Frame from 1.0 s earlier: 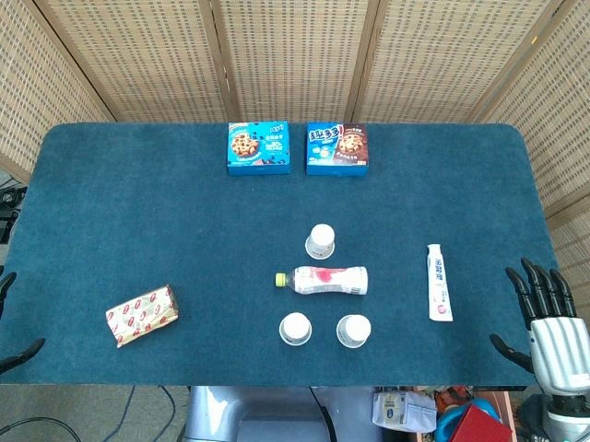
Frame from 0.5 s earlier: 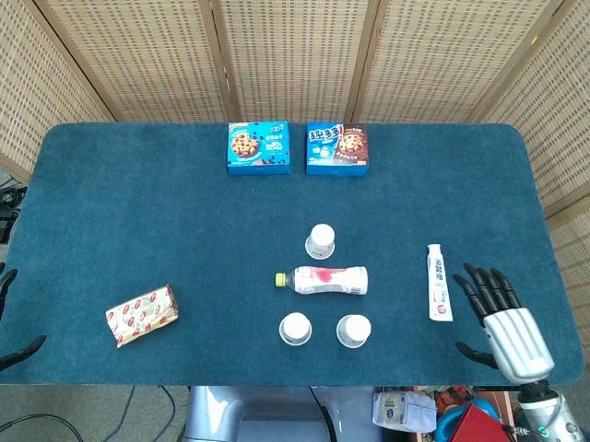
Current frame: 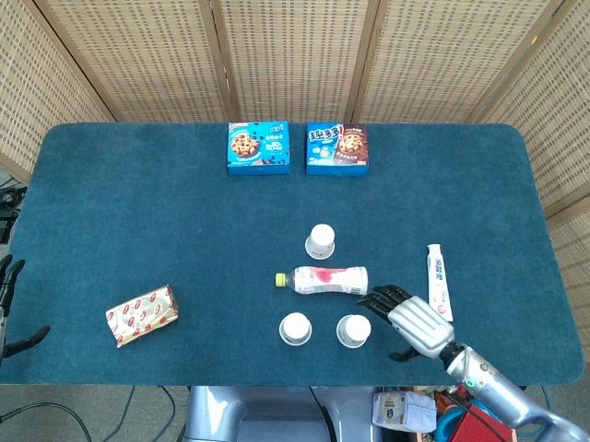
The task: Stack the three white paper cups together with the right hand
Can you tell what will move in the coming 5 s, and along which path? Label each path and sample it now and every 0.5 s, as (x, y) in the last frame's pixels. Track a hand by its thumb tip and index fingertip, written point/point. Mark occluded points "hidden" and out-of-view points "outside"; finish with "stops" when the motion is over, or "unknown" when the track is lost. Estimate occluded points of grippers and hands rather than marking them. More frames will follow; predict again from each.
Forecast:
white paper cup: (354, 331) (355, 332) (355, 336) (338, 330) (312, 320) (294, 328) stops
left robot hand: (49, 327)/(23, 261) (50, 325)/(24, 259) (50, 325)/(25, 259) (51, 326)/(26, 259) (49, 326)/(23, 259) (47, 325)/(21, 258) (47, 325)/(20, 257) (50, 323)/(24, 256) (48, 317)/(21, 250) (45, 315)/(19, 248) (43, 317)/(16, 249)
right robot hand: (389, 355)/(357, 302) (373, 354)/(345, 313) (368, 350)/(352, 321) (352, 346)/(335, 315) (325, 335)/(308, 304) (307, 341)/(285, 308) (311, 346)/(269, 286) (321, 286)/(295, 227) (318, 253)/(305, 205) (321, 253)/(309, 214) (326, 252)/(320, 226)

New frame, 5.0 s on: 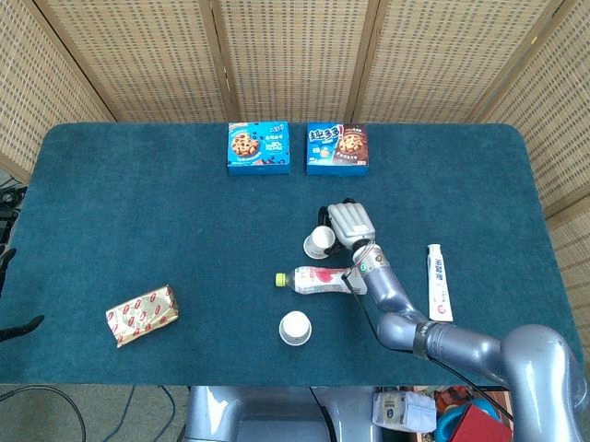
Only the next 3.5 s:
white paper cup: (319, 242) (310, 262) (315, 311) (307, 327) (301, 325) (296, 325) stops
left robot hand: (43, 317)/(16, 249) (46, 318)/(19, 250) (47, 321)/(21, 254) (47, 323)/(21, 256) (46, 323)/(19, 256) (45, 323)/(19, 255) (47, 323)/(20, 255) (51, 323)/(25, 256)
right robot hand: (326, 252)/(320, 226) (320, 272)/(311, 243) (328, 323)/(312, 291) (320, 338)/(303, 309) (313, 340)/(291, 307) (317, 343)/(277, 292) (349, 325)/(312, 266) (388, 304)/(363, 242)

